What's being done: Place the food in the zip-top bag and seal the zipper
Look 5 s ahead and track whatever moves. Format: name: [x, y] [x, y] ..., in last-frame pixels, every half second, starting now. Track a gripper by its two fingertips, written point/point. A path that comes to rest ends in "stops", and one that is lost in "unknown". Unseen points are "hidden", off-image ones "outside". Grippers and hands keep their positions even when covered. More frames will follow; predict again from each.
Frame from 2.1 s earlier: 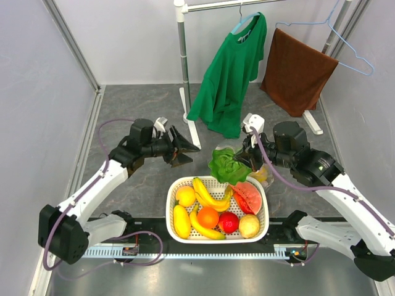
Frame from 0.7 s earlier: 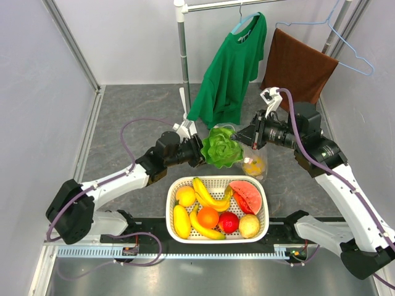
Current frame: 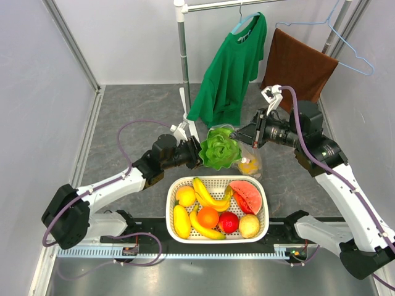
clear zip-top bag: [236, 152] [235, 150] [235, 149] [236, 149] [231, 152] [229, 150] [230, 151] [228, 148] stops
green lettuce: [221, 149] [220, 147] [221, 145] [219, 144] [224, 142] [231, 141] [228, 142] [228, 143] [222, 147] [223, 153] [224, 152]
yellow lemon: [248, 165] [247, 163] [247, 164] [249, 163] [240, 168] [230, 168] [236, 167] [234, 166] [239, 163] stops
left gripper: [207, 161]/[209, 158] [207, 159]/[208, 157] [207, 156]/[209, 154] [206, 155]/[208, 153] [208, 157]/[209, 155] [212, 157]/[213, 155] [203, 159]/[204, 157] [209, 154]/[210, 152] [208, 154]/[209, 152] [209, 154]/[210, 152] [211, 151]/[212, 150]
right gripper: [230, 135]/[231, 137] [230, 134]/[231, 136] [230, 133]/[231, 135] [229, 133]/[230, 135] [234, 135]/[235, 137] [246, 131]/[248, 133] [247, 131]/[248, 133] [244, 136]/[245, 138] [238, 144]/[240, 147] [232, 147]/[237, 151] [225, 138]/[229, 141]

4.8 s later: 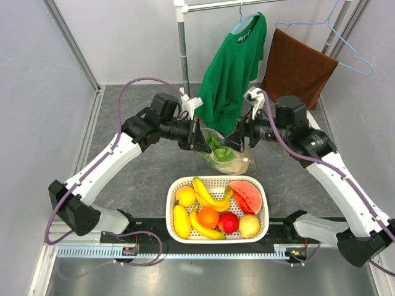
clear zip-top bag: [226, 152] [227, 147] [242, 150] [238, 153] [238, 155] stops
green lettuce: [224, 154] [225, 149] [239, 155] [237, 159] stops
yellow lemon: [238, 165] [239, 162] [253, 168] stops
orange: [208, 218] [208, 218] [208, 218] [208, 218] [208, 218] [208, 218] [208, 218] [217, 201] [232, 145] [229, 148] [224, 161]
left gripper: [210, 153]/[211, 151] [212, 148]/[213, 146] [226, 156]/[226, 155] [201, 161]/[196, 143] [190, 213]/[209, 184] [193, 227]/[216, 204] [198, 225]/[216, 209] [208, 210]/[223, 191] [229, 158]/[234, 134] [230, 160]/[232, 143] [216, 176]/[216, 149]
right gripper: [221, 141]/[226, 145] [233, 129]/[235, 131] [247, 127]/[248, 129] [246, 135]/[248, 137] [244, 137]/[245, 139] [242, 139]/[243, 141] stops

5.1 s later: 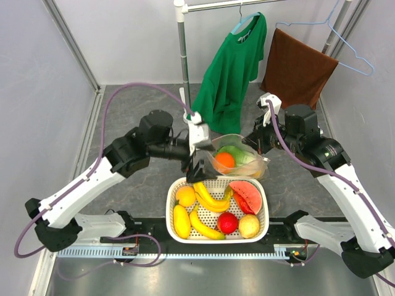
red apple: [228, 223] [228, 223] [228, 221] [230, 216] [228, 182] [239, 158] [234, 158] [225, 161] stops
left gripper: [214, 178]/[214, 150] [208, 221]/[227, 195] [217, 228]/[235, 208] [220, 223]/[236, 204] [224, 196]/[233, 169] [238, 169]/[242, 153] [241, 164]/[242, 149] [222, 175]/[223, 157] [208, 196]/[219, 179] [220, 228]/[239, 204] [196, 235]/[221, 218]

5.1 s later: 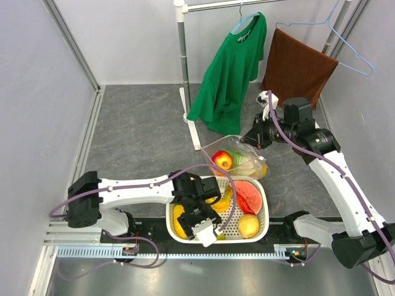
red apple: [222, 161] [222, 161] [222, 161] [222, 161] [223, 163] [228, 164] [234, 164] [239, 165] [239, 167] [240, 168] [244, 166]
single yellow banana: [203, 227] [205, 227] [219, 219] [233, 162] [232, 144] [232, 144] [234, 145] [235, 147] [231, 158] [230, 165] [236, 162]
pair of yellow bananas: [211, 197] [213, 198] [223, 207] [217, 219] stops
watermelon slice: [248, 195] [247, 196] [243, 197] [233, 199] stops
left gripper: [191, 236]/[218, 221] [200, 234]/[212, 225] [212, 223]/[220, 213] [220, 175]/[224, 167] [225, 157]/[227, 152] [225, 157]/[227, 152] [226, 158]/[228, 151] [226, 160]/[227, 152] [214, 163]/[215, 156] [208, 161]/[208, 157] [212, 149]/[213, 147]

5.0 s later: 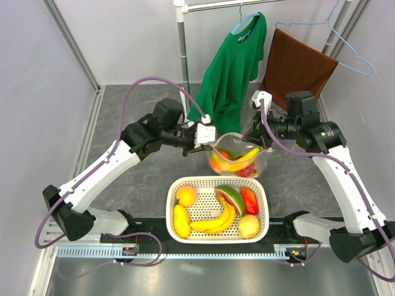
clear zip-top bag: [238, 155] [228, 152] [218, 149] [218, 150] [218, 150] [218, 150] [217, 151] [217, 151] [217, 153] stops
green lettuce: [238, 159] [228, 160] [218, 162] stops
yellow lemon: [251, 168] [244, 166] [236, 165] stops
orange: [220, 161] [210, 160] [201, 160] [201, 160] stops
red apple: [244, 166] [235, 162] [226, 158] stops
single yellow banana: [236, 162] [228, 157] [220, 152] [220, 152] [220, 152] [220, 152] [220, 152] [220, 152] [219, 154] [218, 154] [215, 152]
left gripper: [212, 149]/[213, 147] [202, 144]/[203, 142] [192, 140]/[194, 137] [198, 143]/[200, 137] [205, 146]/[207, 137] [211, 150]/[214, 138] [217, 153]/[221, 138] [224, 156]/[227, 138] [235, 152]/[238, 141] [243, 148]/[244, 144] [233, 146]/[235, 144]

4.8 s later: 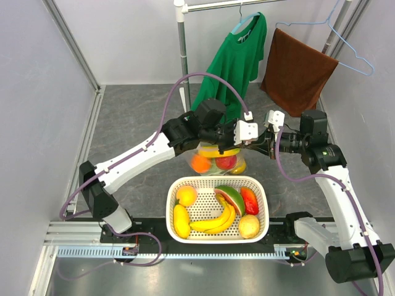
clear zip-top bag: [216, 154] [210, 156] [207, 156] [208, 157] [214, 157] [213, 157] [211, 156] [208, 156] [208, 156] [208, 155] [188, 145]
green lettuce: [217, 162] [216, 161] [214, 161] [216, 161] [219, 162] [219, 162] [217, 162] [215, 162] [215, 162] [216, 161] [197, 156]
yellow lemon: [237, 165] [235, 164] [233, 165] [234, 165] [236, 166] [236, 166] [234, 165] [232, 165] [232, 165] [232, 165] [215, 159]
orange: [201, 162] [198, 165] [195, 166] [196, 165] [201, 163] [200, 163] [198, 163] [196, 163] [196, 163] [197, 161] [178, 155]
red apple: [226, 160] [219, 158] [211, 159] [211, 159] [218, 158] [218, 158] [216, 159] [214, 160] [214, 160] [214, 158] [193, 146]
single yellow banana: [218, 152] [207, 152] [198, 154] [199, 154] [209, 151] [208, 151] [206, 150] [204, 151] [205, 151] [205, 149] [183, 138]
left gripper: [241, 147]/[243, 144] [214, 145]/[216, 143] [206, 146]/[207, 144] [212, 146]/[214, 144] [226, 146]/[227, 143] [204, 146]/[206, 143] [181, 146]/[182, 144] [169, 147]/[170, 144] [192, 147]/[194, 142] [206, 144]/[208, 140] [181, 129]/[182, 126]
right gripper: [245, 144]/[246, 146] [246, 143]/[247, 146] [244, 136]/[241, 149] [239, 133]/[235, 150] [233, 138]/[232, 145] [232, 142]/[232, 143] [233, 141]/[234, 143] [231, 141]/[232, 142] [232, 141]/[232, 142] [232, 140]/[233, 142] [234, 128]/[229, 137]

